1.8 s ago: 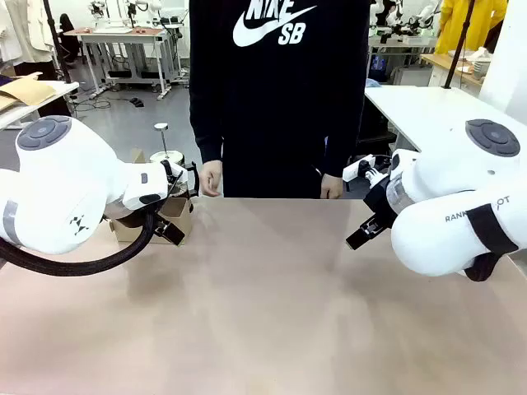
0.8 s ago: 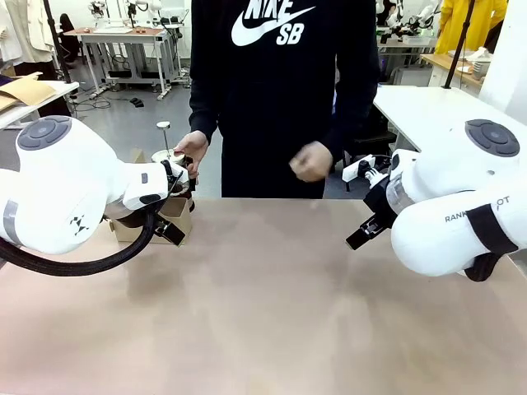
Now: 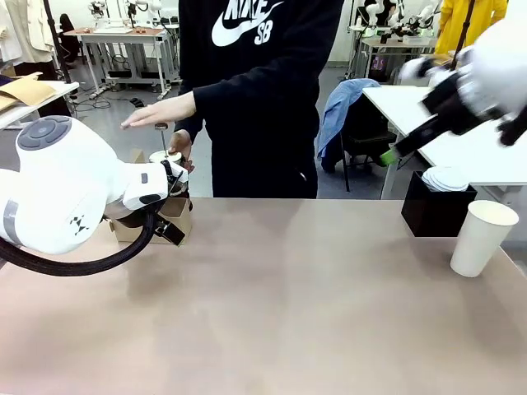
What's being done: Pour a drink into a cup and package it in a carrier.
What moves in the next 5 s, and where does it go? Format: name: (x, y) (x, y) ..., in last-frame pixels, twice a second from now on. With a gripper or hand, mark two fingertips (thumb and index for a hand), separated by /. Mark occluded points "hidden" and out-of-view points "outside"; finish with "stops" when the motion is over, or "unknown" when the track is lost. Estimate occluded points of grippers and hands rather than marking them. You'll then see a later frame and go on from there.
glass French press: (170, 180) (170, 180) (170, 180) (170, 180) (170, 180) (170, 180) (170, 180) (175, 179) (188, 144) (185, 106) (177, 98)
hand on the right: (144, 114)/(121, 126) (145, 123)/(125, 132) (146, 129)/(127, 138) (148, 132)/(128, 140) (156, 130)/(133, 147) (158, 129)/(136, 148) (157, 129)/(139, 149) (163, 127)/(145, 148) (171, 91)/(157, 108) (164, 47)/(153, 65) (154, 35)/(145, 57)
robot's right gripper: (418, 150)/(396, 162) (483, 137)/(476, 148) (465, 137)/(456, 148) outside outside outside outside outside (516, 226)/(521, 248) (503, 230)/(509, 252) (489, 235)/(499, 257)

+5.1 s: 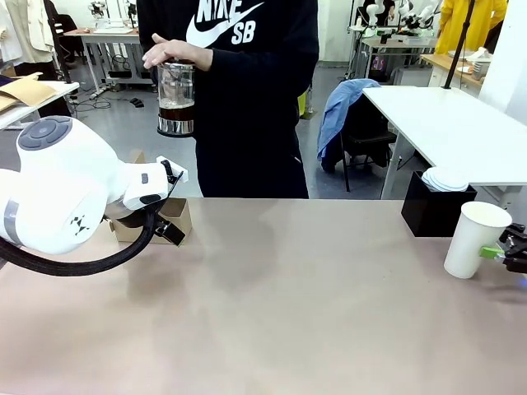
glass French press: (176, 99) (181, 100) (196, 99) (206, 101) (217, 104) (225, 106) (237, 111) (259, 120) (280, 128) (285, 131) (285, 132)
white paper cup: (475, 239) (470, 240) (468, 241) (466, 227) (445, 209) (358, 182) (319, 185) stops
hand on the left: outside outside outside outside outside (214, 73)/(215, 87) (227, 76)/(227, 91) (252, 86)/(248, 100) (277, 96)/(269, 109) (290, 96)/(284, 112) (302, 100)/(292, 114)
hand on the right: (153, 35)/(143, 58) (170, 46)/(158, 57) (194, 51)/(180, 51) (208, 53)/(193, 53) (221, 55)/(206, 55) (232, 59)/(218, 57) (246, 65)/(234, 62) (263, 70)/(265, 77) (279, 76)/(295, 92) (294, 94)/(315, 107) (300, 97)/(323, 115)
robot's right gripper: (486, 235)/(496, 257) (471, 236)/(482, 258) (465, 237)/(474, 256) (465, 236)/(474, 254) (447, 195)/(448, 212) (353, 174)/(345, 186) (321, 180)/(312, 191) stops

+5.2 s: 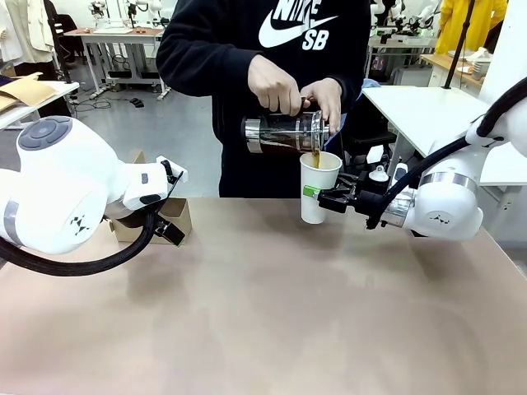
glass French press: (285, 132) (286, 133) (286, 135) (283, 141) (230, 151) (182, 170) (160, 181) stops
hand on the left: (307, 102)/(295, 114) (310, 105)/(298, 115) (302, 105)/(292, 116) (275, 103)/(270, 120) (221, 117)/(218, 131) (179, 138)/(180, 151) (168, 160)/(172, 170) (185, 188)/(183, 197) (211, 195)/(205, 199) (245, 189)/(238, 198) (270, 187)/(272, 201)
hand on the right: (301, 97)/(325, 118) (304, 98)/(327, 121) (297, 98)/(317, 119) (274, 97)/(290, 108) (232, 104)/(226, 116) (185, 126)/(171, 137) (184, 143)/(171, 153) (278, 158)/(280, 170) (333, 165)/(341, 174) (423, 160)/(436, 169) (401, 139)/(419, 148)

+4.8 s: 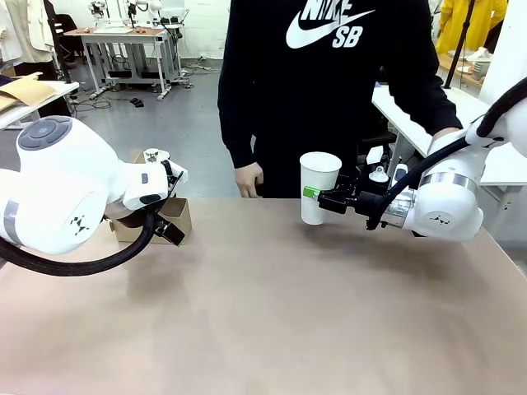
white plastic lid: hidden (376, 105) (336, 146) (320, 165) stops
hand on the left: (260, 182)/(256, 197) (285, 194)/(295, 207) (297, 188)/(304, 207) (301, 185)/(308, 208) (291, 193)/(304, 210) (268, 203)/(287, 210) (224, 197)/(226, 201) (203, 195)/(198, 198) (181, 184)/(184, 193) (153, 146)/(164, 161) (160, 145)/(170, 158)
hand on the right: (428, 168)/(445, 174) (359, 95)/(380, 109) (317, 135)/(323, 153) (299, 152)/(300, 173) (308, 142)/(311, 162) (321, 136)/(328, 151) (328, 167)/(334, 176) outside outside (341, 183)/(348, 189) (338, 182)/(344, 188)

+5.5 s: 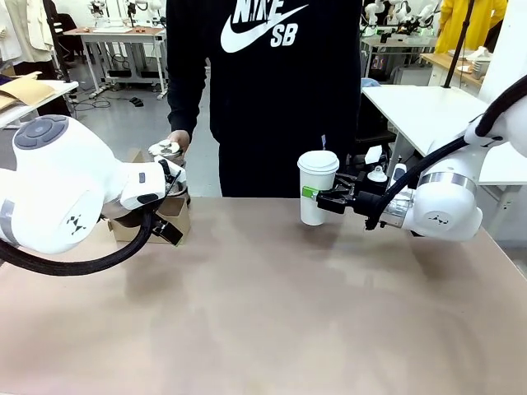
glass French press: (170, 174) (234, 150) (319, 118) (380, 99) hidden hidden hidden hidden hidden hidden hidden
white paper cup: (316, 189) (324, 151) (357, 95) (369, 81) stops
white plastic lid: (318, 161) (327, 117) (362, 45) (374, 28) stops
hand on the left: (166, 143)/(176, 155) (227, 120)/(225, 137) (301, 90)/(304, 109) (361, 77)/(362, 92) (389, 67)/(392, 79) (417, 56)/(421, 66) outside outside outside outside outside
hand on the right: (335, 181)/(341, 188) (332, 183)/(335, 188) (324, 156)/(324, 165) outside outside outside outside outside outside outside outside
robot's left gripper: (189, 247)/(162, 229) (189, 247)/(162, 228) (189, 247)/(162, 228) (189, 247)/(162, 228) (189, 247)/(162, 228) (188, 246)/(161, 227) (164, 199)/(131, 180) (152, 150)/(114, 138) (160, 158)/(125, 152) (163, 159)/(127, 154) (165, 166)/(139, 162)
robot's right gripper: (321, 182)/(312, 193) (328, 141)/(320, 150) (360, 85)/(356, 89) (370, 74)/(365, 77) stops

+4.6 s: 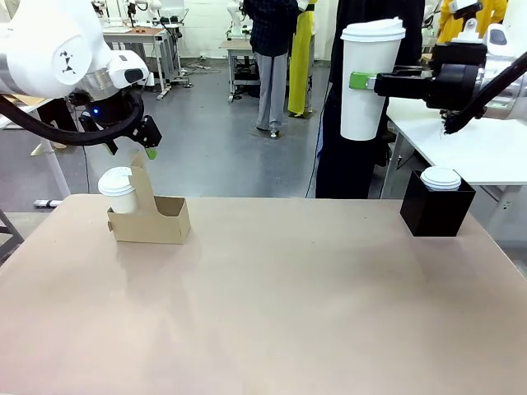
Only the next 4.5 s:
brown cardboard cup carrier: (149, 209) (149, 209) (149, 209) (149, 210) (152, 207) (173, 204) (212, 208) (236, 233) (240, 255) (240, 261)
white lidded paper cup: (124, 200) (124, 200) (124, 200) (124, 199) (127, 196) (146, 195) (183, 198) (210, 223) (215, 243) (218, 246)
hand on the left: outside outside (371, 146)/(361, 148) (378, 144)/(370, 147) stops
robot's left gripper: (164, 160)/(128, 154) (165, 166)/(139, 162) (161, 170)/(142, 167) (151, 170)/(150, 170) (152, 170)/(152, 170) (162, 153)/(161, 154) (213, 152)/(212, 152) (245, 183)/(244, 183) (253, 210)/(252, 210) (257, 217)/(256, 217)

